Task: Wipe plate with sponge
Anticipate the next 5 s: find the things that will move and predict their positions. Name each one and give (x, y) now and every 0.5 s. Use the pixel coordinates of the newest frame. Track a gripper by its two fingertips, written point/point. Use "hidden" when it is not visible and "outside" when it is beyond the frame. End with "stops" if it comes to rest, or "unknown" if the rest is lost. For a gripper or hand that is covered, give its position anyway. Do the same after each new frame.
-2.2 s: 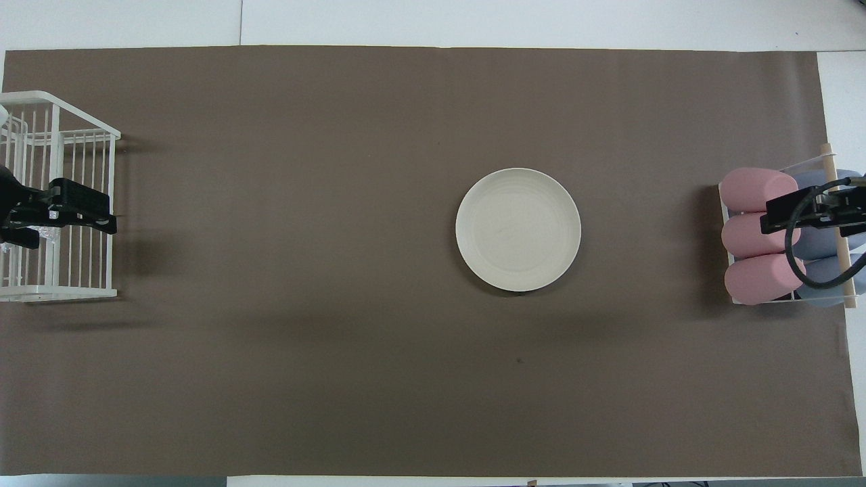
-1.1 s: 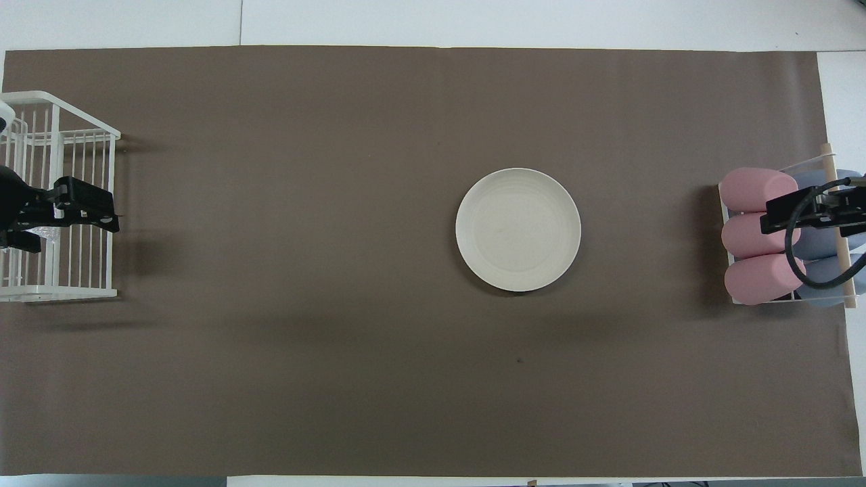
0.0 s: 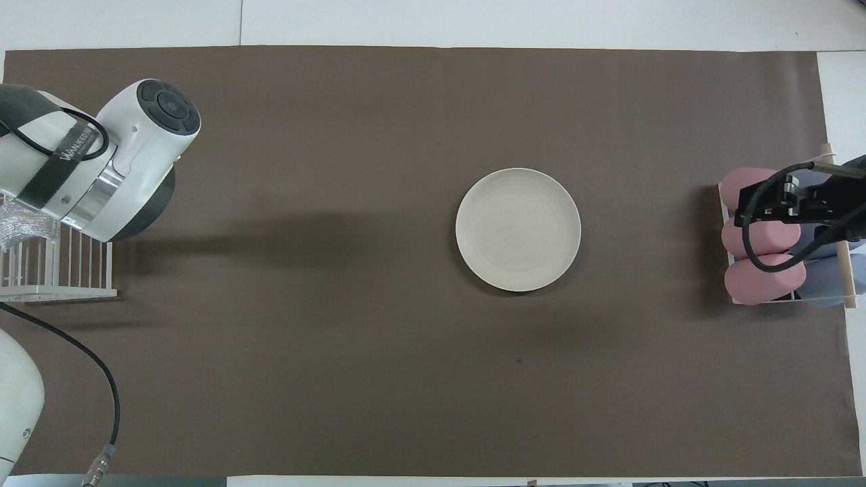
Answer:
silver mesh sponge: (24, 225) (24, 225) (24, 225) (60, 231) (125, 234) (193, 261) (266, 315) (319, 351) (381, 369) (395, 375) (396, 375)
robot's left gripper: (88, 213)/(18, 195) (75, 212)/(20, 198) (45, 206)/(41, 205) (56, 201)/(53, 201) (135, 213)/(132, 214) (186, 235)/(185, 236) (244, 298)/(244, 300) (286, 331)/(286, 331) (357, 350)/(358, 350) (370, 359)/(370, 359) (370, 360)/(370, 360)
robot's right gripper: (810, 233)/(734, 215) (761, 259)/(700, 210) (675, 294)/(641, 222) (652, 307)/(620, 233) (649, 309)/(619, 235) (617, 325)/(598, 247) (608, 331)/(589, 252) (559, 333)/(546, 252) (477, 407)/(465, 325) (415, 435)/(410, 355) (407, 423)/(403, 348)

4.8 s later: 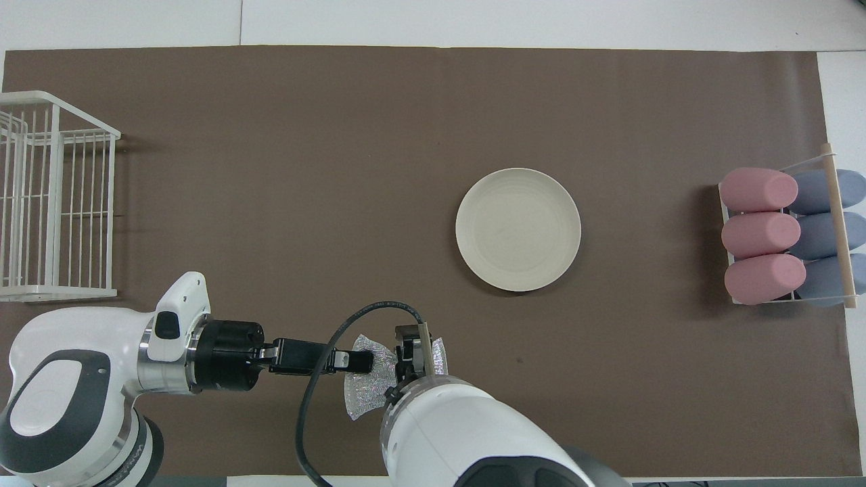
silver mesh sponge: (396, 375) (395, 376) (406, 365) (441, 328) (460, 286) (466, 248) (512, 237) (539, 233) (498, 240) (512, 230) (524, 229)
robot's left gripper: (370, 360)/(370, 360) (370, 361)/(370, 362) (372, 365)/(372, 365) (362, 368)/(364, 374) (340, 361)/(333, 370) (302, 360)/(276, 363) (255, 341)/(208, 342) (235, 326)/(184, 331) (224, 321)/(173, 331) stops
robot's right gripper: (409, 429)/(404, 350) (403, 403)/(401, 359) (405, 382)/(404, 372) (413, 372)/(412, 365) (471, 277)/(470, 271) (482, 233)/(481, 229) (506, 235)/(505, 231) (545, 221)/(543, 218) (483, 244)/(482, 240) (526, 221)/(524, 218) (517, 225)/(515, 221)

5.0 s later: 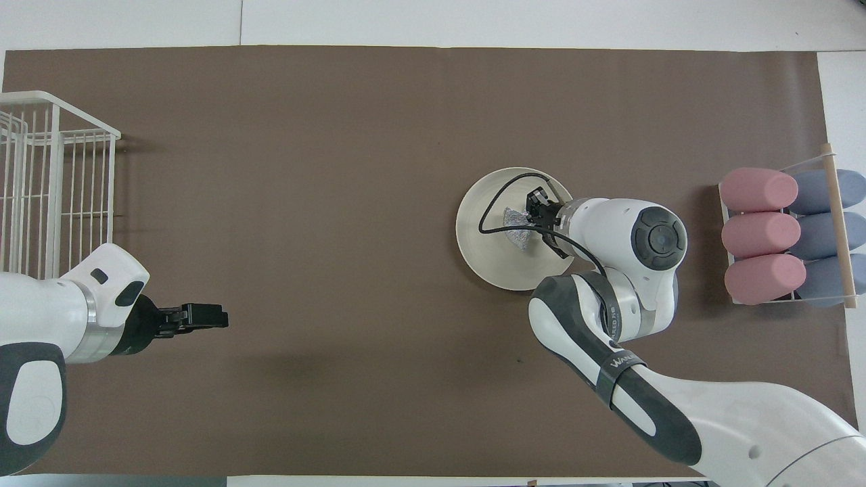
silver mesh sponge: (525, 229) (480, 245) (458, 240) (417, 258) (378, 295) (374, 301) (375, 300) (375, 300) (373, 299) (355, 293) (331, 289)
robot's left gripper: (222, 319)/(171, 330) (223, 319)/(171, 330) (228, 313)/(179, 326) (280, 290)/(255, 319) (294, 278)/(293, 315) (352, 292)/(342, 323) (361, 301)/(357, 315) (361, 307)/(360, 309) (352, 302)/(351, 304) (336, 302)/(335, 304) (307, 290)/(304, 292)
robot's right gripper: (514, 227)/(512, 223) (483, 242)/(482, 238) (463, 235)/(462, 230) (431, 259)/(430, 252) (387, 313)/(386, 306) (391, 311)/(390, 304) (393, 309)/(392, 302) (394, 310)/(393, 302) (485, 301)/(452, 246) (645, 240)/(576, 202) (762, 205)/(685, 187)

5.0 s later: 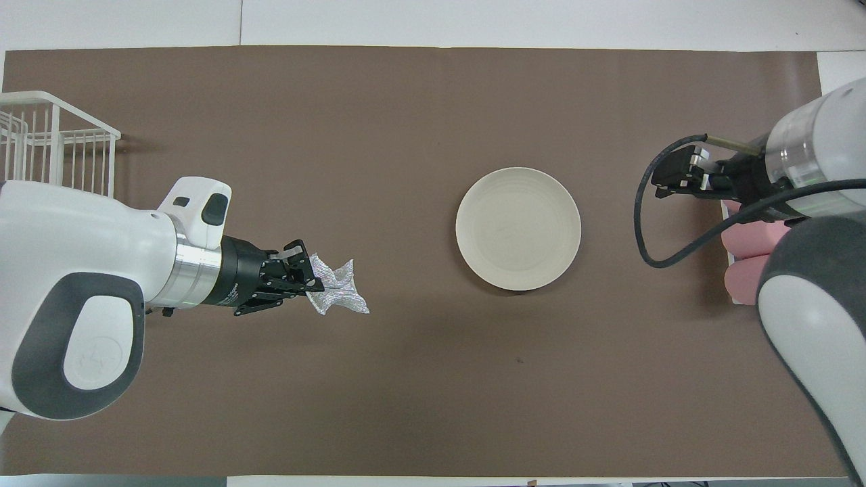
silver mesh sponge: (336, 287) (242, 301) (110, 293) (22, 233) hidden hidden hidden hidden hidden (30, 227) (30, 227)
robot's left gripper: (311, 288)/(307, 290) (218, 302)/(214, 303) (115, 284)/(110, 284) (49, 230)/(45, 230) (32, 217)/(28, 217) (37, 215)/(33, 214) (64, 214)/(13, 209) (75, 214)/(13, 209) (88, 209)/(13, 218) (86, 218)/outside (88, 243)/(5, 273)
robot's right gripper: (756, 206)/(679, 186) (834, 202)/(757, 195) (865, 202)/(788, 198) (862, 201)/(785, 198) stops

